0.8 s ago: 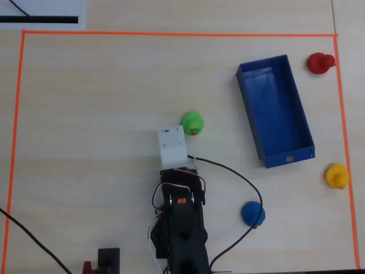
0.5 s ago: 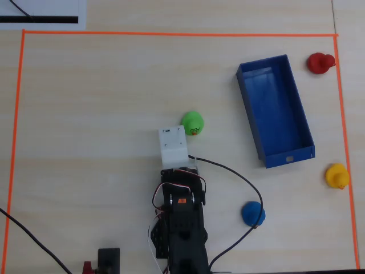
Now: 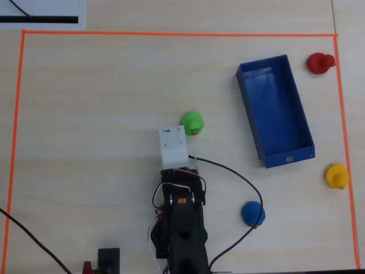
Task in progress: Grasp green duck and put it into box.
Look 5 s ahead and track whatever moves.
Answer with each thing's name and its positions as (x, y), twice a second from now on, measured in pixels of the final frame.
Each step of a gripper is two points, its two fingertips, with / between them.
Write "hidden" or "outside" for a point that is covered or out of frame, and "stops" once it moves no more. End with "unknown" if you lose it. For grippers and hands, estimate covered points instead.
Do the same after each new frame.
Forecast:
gripper: (178, 171)/(175, 171) (178, 171)/(175, 171) (178, 171)/(175, 171) (178, 171)/(176, 171) (186, 146)/(169, 145) (196, 107)/(170, 105) (204, 113)/(180, 111) (205, 123)/(181, 121) (202, 121)/(178, 120) (201, 124)/(185, 123) (215, 101)/(212, 100)

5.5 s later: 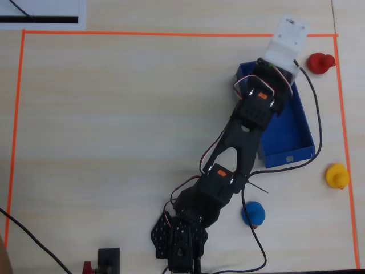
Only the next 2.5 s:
gripper: (279, 64)/(276, 62) (277, 93)/(274, 92) (278, 93)/(258, 82) (223, 78)/(222, 78) (180, 155)/(180, 155) (175, 170)/(175, 170)

